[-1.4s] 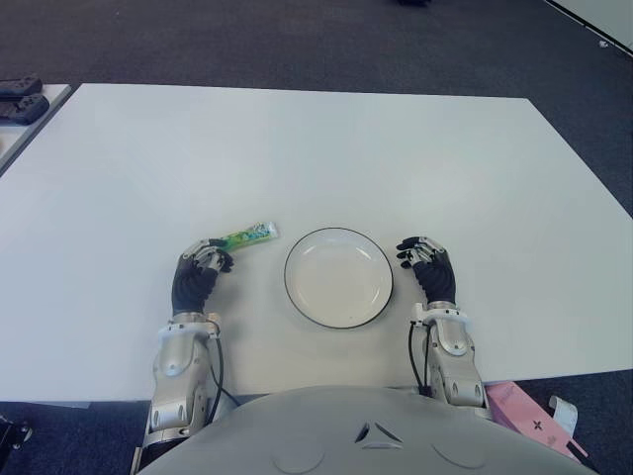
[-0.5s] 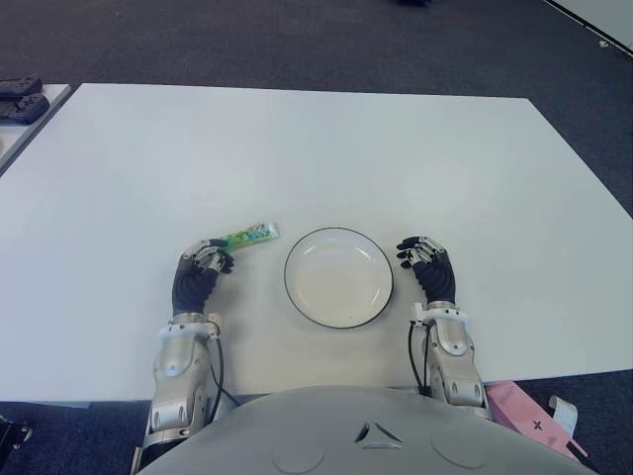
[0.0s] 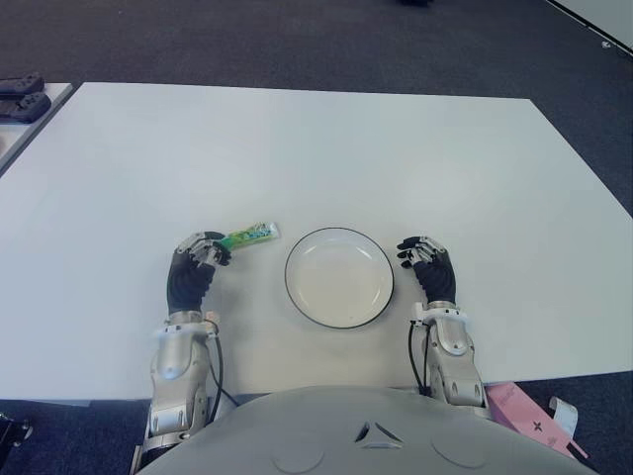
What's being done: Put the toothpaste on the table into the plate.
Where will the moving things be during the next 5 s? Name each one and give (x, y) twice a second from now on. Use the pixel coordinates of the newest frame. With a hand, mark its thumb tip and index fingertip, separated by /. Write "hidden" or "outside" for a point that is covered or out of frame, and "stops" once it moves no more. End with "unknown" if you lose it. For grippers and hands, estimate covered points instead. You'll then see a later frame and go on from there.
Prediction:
left robot hand: (218, 246)/(224, 236) (215, 243)/(215, 228) (211, 239)/(207, 220) (212, 237)/(203, 214) (217, 240)/(207, 211) (224, 253)/(217, 220) (228, 267)/(225, 236) (229, 267)/(227, 239) (227, 268)/(229, 241) (228, 264)/(233, 241) (227, 258)/(233, 240)

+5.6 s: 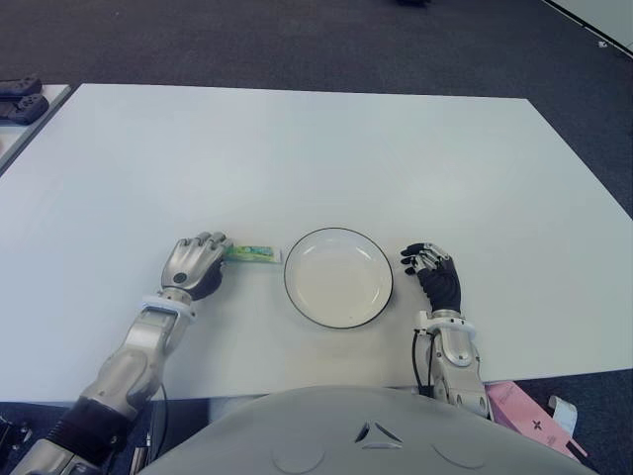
green toothpaste tube: (233, 253) (232, 254) (228, 253) (218, 243) (206, 230) (195, 217) (211, 207) (267, 203) (310, 209) (332, 231) (355, 252)
left robot hand: (224, 260)/(231, 243) (222, 261)/(229, 244) (218, 259)/(225, 244) (211, 252)/(216, 236) (201, 242)/(203, 224) (191, 232)/(189, 212) (205, 223)/(204, 202) (254, 215)/(261, 194) (293, 217)/(305, 197) (314, 233)/(328, 217) (336, 250)/(351, 237)

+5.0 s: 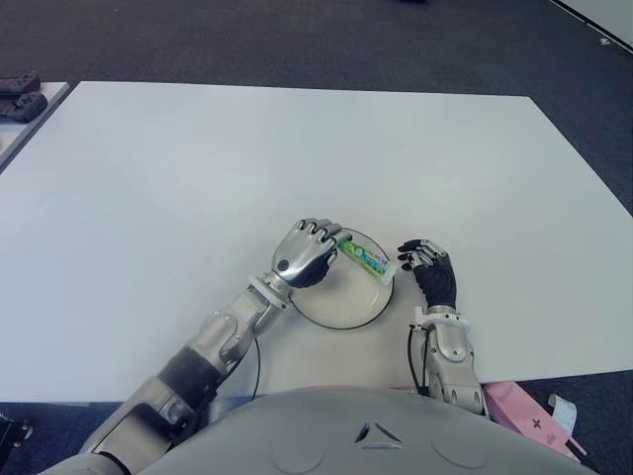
green toothpaste tube: (355, 252) (356, 266) (358, 277) (359, 275) (356, 275) (351, 274) stops
white plate with dark rim: (339, 278) (352, 273) (352, 277) (350, 278) (347, 278) stops
left robot hand: (336, 250)/(351, 237) (339, 265)/(354, 253) (342, 276)/(357, 263) (348, 290)/(353, 259) (346, 285)/(345, 244) (341, 275)/(336, 226) (330, 263)/(316, 208) (294, 241)/(251, 192) (257, 219)/(187, 176) (210, 218)/(136, 198) (166, 218)/(102, 218)

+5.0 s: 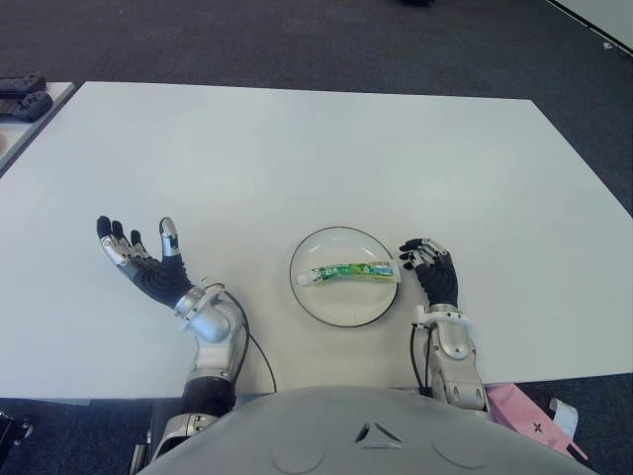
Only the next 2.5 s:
left robot hand: (166, 218)/(102, 218) (221, 227)/(191, 213) (224, 239)/(217, 225) (232, 244)/(234, 231) (240, 247)/(248, 234) (243, 248)/(252, 236)

